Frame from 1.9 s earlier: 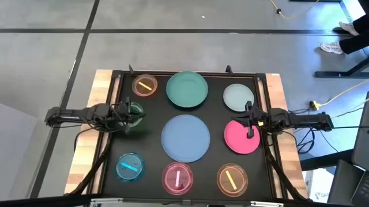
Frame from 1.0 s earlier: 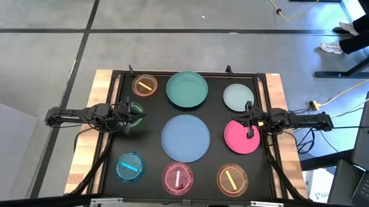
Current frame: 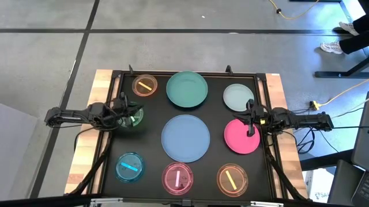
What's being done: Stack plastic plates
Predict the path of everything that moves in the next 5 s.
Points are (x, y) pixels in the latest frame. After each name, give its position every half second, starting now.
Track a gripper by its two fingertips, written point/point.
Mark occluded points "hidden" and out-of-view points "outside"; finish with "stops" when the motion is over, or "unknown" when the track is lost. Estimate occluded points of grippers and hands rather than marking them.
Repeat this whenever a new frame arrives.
teal green plate: (187, 89) (187, 89) (187, 89) (187, 89) (187, 89) (187, 90) (187, 91) (187, 92) (185, 91) (184, 91) (189, 112)
robot's left gripper: (144, 105)/(144, 105) (147, 106)/(147, 106) (171, 100)/(171, 100) (191, 97)/(191, 97) (190, 100)/(191, 106) (187, 101)/(189, 106) (188, 102)/(189, 107) (187, 107)/(188, 112) (185, 106)/(185, 109) (186, 108)/(187, 108) (187, 129)/(186, 130)

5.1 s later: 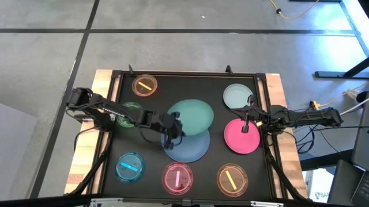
teal green plate: (190, 117) (187, 126) (187, 131) (187, 130) (187, 133) (186, 137) stops
opaque bright pink plate: (242, 136) (242, 136) (242, 136) (242, 136) (242, 136) (242, 136) (241, 136) (241, 136) (239, 135) (231, 129) (219, 125)
robot's left gripper: (186, 135)/(186, 136) (184, 147)/(184, 148) (185, 148)/(184, 153) (186, 136)/(187, 140) (182, 149)/(182, 153) (190, 142)/(189, 147) (196, 139)/(195, 144) (196, 139)/(196, 143) (196, 139)/(196, 143) (196, 139)/(196, 143) (192, 138)/(192, 142)
robot's right gripper: (230, 110)/(230, 110) (230, 110)/(230, 110) (230, 110)/(230, 110) (227, 112)/(227, 112) (226, 113)/(226, 112) (225, 114)/(225, 114) (223, 136)/(223, 136) (230, 148)/(230, 146) (230, 152)/(231, 143) (229, 147)/(229, 147) (223, 141)/(223, 141)

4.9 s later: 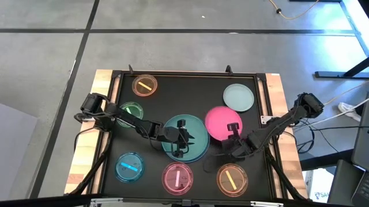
opaque bright pink plate: (223, 123) (202, 131) (197, 132) (193, 134) (188, 136) stops
pale blue plate: (238, 97) (238, 97) (238, 97) (238, 97) (238, 97) (238, 97) (238, 97) (238, 97) (238, 97) (236, 96) (229, 98)
robot's left gripper: (194, 139)/(194, 144) (181, 130)/(182, 134) (181, 127)/(182, 132) (181, 127)/(182, 132) (186, 133)/(187, 138) stops
robot's right gripper: (227, 141)/(227, 141) (211, 146)/(211, 146) (199, 149)/(199, 149) (199, 152)/(197, 148) (219, 129)/(219, 123) (228, 112)/(231, 107) (228, 108)/(231, 104) (228, 108)/(229, 107) stops

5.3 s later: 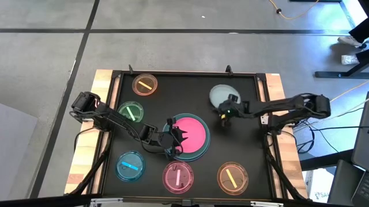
pale blue plate: (225, 98) (203, 117) (191, 136) (190, 134) stops
translucent green plate: (130, 113) (130, 113) (130, 113) (130, 113) (130, 113) (130, 113) (130, 113) (130, 113) (130, 113) (135, 112) (155, 113)
robot's left gripper: (188, 133)/(188, 137) (187, 131)/(188, 135) (183, 127)/(184, 131) (182, 129)/(183, 133) (182, 128)/(183, 133) (180, 118)/(182, 122) (149, 121)/(152, 124) (141, 119)/(144, 122) (137, 117)/(140, 120) (141, 119)/(141, 119) (159, 119)/(159, 119)
robot's right gripper: (221, 110)/(221, 110) (209, 133)/(209, 133) (200, 150)/(200, 150) (196, 147)/(196, 146) (203, 148)/(201, 142) (223, 136)/(222, 129) (225, 134)/(224, 128) (224, 131)/(224, 125) stops

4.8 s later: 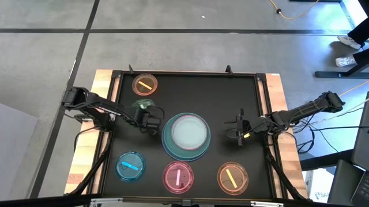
translucent green plate: (142, 111) (174, 117) (185, 125) (188, 129) stops
robot's left gripper: (150, 119)/(150, 119) (176, 125)/(176, 125) (184, 136)/(184, 136) (186, 138)/(186, 138) (184, 137)/(184, 142) (166, 105)/(168, 109) (152, 96)/(155, 99) (149, 93)/(151, 96) (147, 92)/(149, 95) (148, 93)/(150, 96) (146, 94)/(146, 95)

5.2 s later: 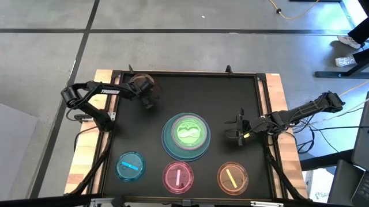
translucent orange plate: (141, 85) (163, 93) (183, 104) (190, 125) (189, 130) stops
translucent blue plate: (130, 166) (130, 166) (130, 166) (130, 166) (130, 166) (130, 166) (130, 166) (130, 166) (134, 163) (138, 167) (138, 167)
robot's left gripper: (148, 94)/(148, 94) (165, 96)/(165, 96) (182, 116)/(182, 116) (186, 136)/(186, 136) (186, 136)/(186, 139) (172, 141)/(172, 146) (140, 146)/(141, 150) (131, 151)/(132, 153) (131, 152)/(131, 153) (135, 152)/(135, 153) (138, 147)/(139, 148)

